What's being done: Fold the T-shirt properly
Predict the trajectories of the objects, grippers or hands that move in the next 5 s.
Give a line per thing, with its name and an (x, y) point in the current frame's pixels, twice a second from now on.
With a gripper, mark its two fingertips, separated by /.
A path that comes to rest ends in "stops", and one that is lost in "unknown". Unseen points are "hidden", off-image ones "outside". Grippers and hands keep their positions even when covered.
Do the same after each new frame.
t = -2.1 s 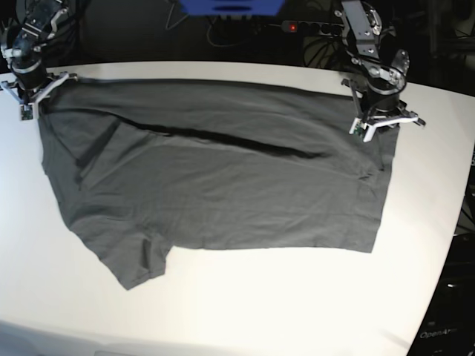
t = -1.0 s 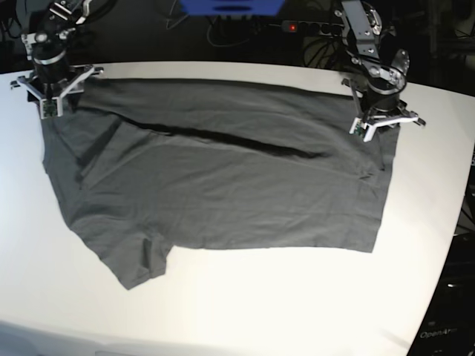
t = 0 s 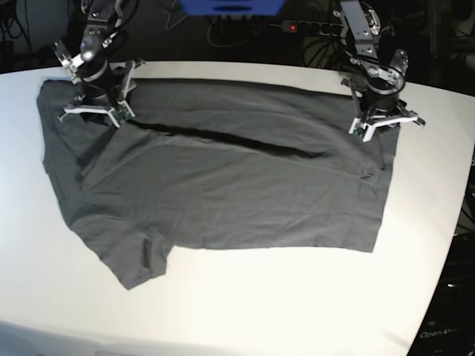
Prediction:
robot's left gripper: (367, 114)/(364, 112) (366, 114)/(363, 112) (366, 114)/(363, 112) (366, 114)/(363, 112) (366, 114)/(363, 112) (366, 113)/(363, 112) (366, 113)/(363, 112) (366, 113)/(363, 112) (372, 106)/(369, 104) (378, 111)/(374, 108) (397, 129)/(394, 126)
robot's right gripper: (122, 114)/(105, 124) (131, 124)/(115, 136) (141, 128)/(130, 137) (145, 143)/(144, 144) (171, 161)/(171, 162) (175, 164)/(172, 176) (173, 177)/(166, 194) (100, 199)/(100, 200) (105, 169)/(104, 169) (105, 164)/(105, 164) (105, 160)/(105, 160)

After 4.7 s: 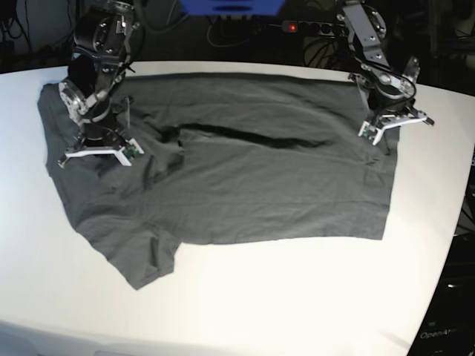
robot's left gripper: (389, 120)/(385, 118) (414, 157)/(402, 150) (407, 216)/(370, 195) (401, 232)/(366, 219) (396, 230)/(362, 225) (383, 233)/(349, 228) (378, 231)/(344, 229) (369, 227)/(356, 226) (362, 224)/(357, 224) (362, 219)/(358, 219) (363, 217)/(359, 217)
robot's right gripper: (105, 159)/(105, 159) (103, 175)/(102, 175) (118, 209)/(93, 226) (105, 218)/(81, 234) (110, 197)/(86, 214) (107, 191)/(83, 208) (108, 185)/(84, 202) (111, 182)/(88, 199) (100, 177)/(77, 195) (99, 233)/(77, 249) (98, 282)/(75, 289)

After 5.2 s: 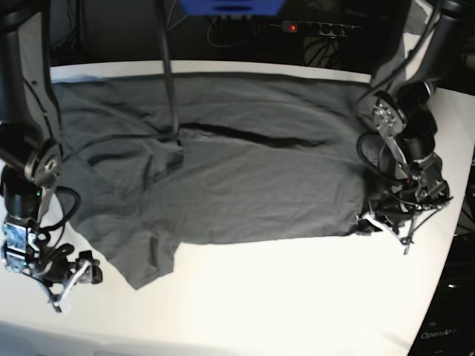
dark grey T-shirt: (215, 163) (215, 163) (215, 163) (215, 163) (214, 162) (213, 162) (213, 161) (211, 157) (209, 145) (209, 139) (209, 133)
robot's left gripper: (363, 216)/(358, 216) (362, 216)/(358, 216) (362, 215)/(358, 215) (362, 215)/(358, 215) (361, 214)/(359, 214) (360, 214)/(358, 214) (338, 217)/(336, 217) (355, 188)/(353, 187) (375, 182)/(373, 182) (382, 195)/(379, 194) (379, 174)/(376, 173)
robot's right gripper: (97, 278)/(75, 279) (91, 250)/(71, 249) (93, 234)/(72, 234) (87, 231)/(85, 231) (79, 224)/(77, 225) (80, 229)/(78, 229) (78, 221)/(76, 222) (83, 198)/(81, 199) (68, 202)/(66, 202) (52, 198)/(50, 199) (43, 179)/(41, 180)

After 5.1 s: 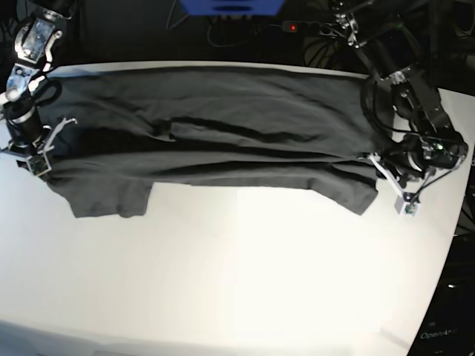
robot's left gripper: (381, 172)/(378, 171) (376, 197)/(373, 196) (376, 213)/(355, 211) (364, 207)/(343, 206) (350, 206)/(345, 205) (356, 208)/(354, 208) (375, 208)/(373, 208) (379, 230)/(362, 231) (360, 228)/(342, 231) (362, 229)/(342, 226) (361, 229)/(341, 222)
robot's right gripper: (45, 178)/(43, 179) (54, 171)/(52, 171) (51, 174)/(49, 175) (49, 175)/(47, 176) (49, 175)/(47, 176) (49, 175)/(47, 176) (49, 175)/(47, 176) (50, 173)/(47, 174) stops

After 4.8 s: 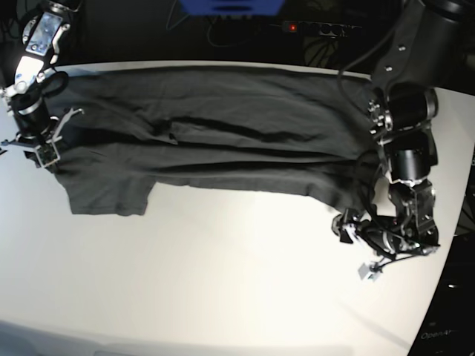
robot's left gripper: (356, 230)/(336, 224) (354, 220)/(334, 212) (356, 220)/(337, 213) (358, 229)/(339, 225) (371, 226)/(352, 223) (362, 224)/(343, 220) (362, 221)/(342, 216) (354, 216)/(346, 214) (350, 211)/(348, 211) (354, 209)/(352, 208) (385, 183)/(383, 182)
robot's right gripper: (51, 171)/(49, 172) (51, 171)/(49, 172) (52, 171)/(50, 172) (52, 171)/(50, 172) (52, 171)/(50, 172) (52, 175)/(50, 176) (51, 175)/(49, 176) (51, 175)/(49, 176) (52, 174)/(50, 175) (50, 176)/(48, 177) (45, 178)/(43, 179)

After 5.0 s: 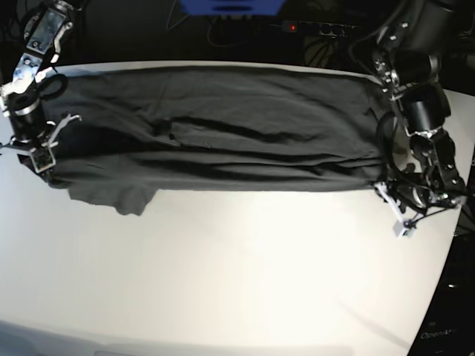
dark grey T-shirt: (210, 131) (209, 123) (208, 122) (204, 119) (201, 116) stops
robot's left gripper: (385, 183)/(383, 182) (388, 184)/(386, 183) (380, 192)/(377, 191) (382, 187)/(379, 186) (371, 173)/(369, 172) (381, 155)/(379, 154) (392, 138)/(390, 137) (399, 129)/(397, 129) (387, 114)/(385, 113) (415, 129)/(413, 128) (392, 166)/(390, 165)
robot's right gripper: (45, 178)/(43, 179) (46, 168)/(44, 169) (45, 157)/(43, 158) (26, 145)/(24, 145) (25, 139)/(23, 140) (38, 133)/(36, 134) (43, 134)/(41, 135) (43, 133)/(41, 133) (44, 118)/(42, 119) (47, 114)/(45, 115) (48, 114)/(46, 115)

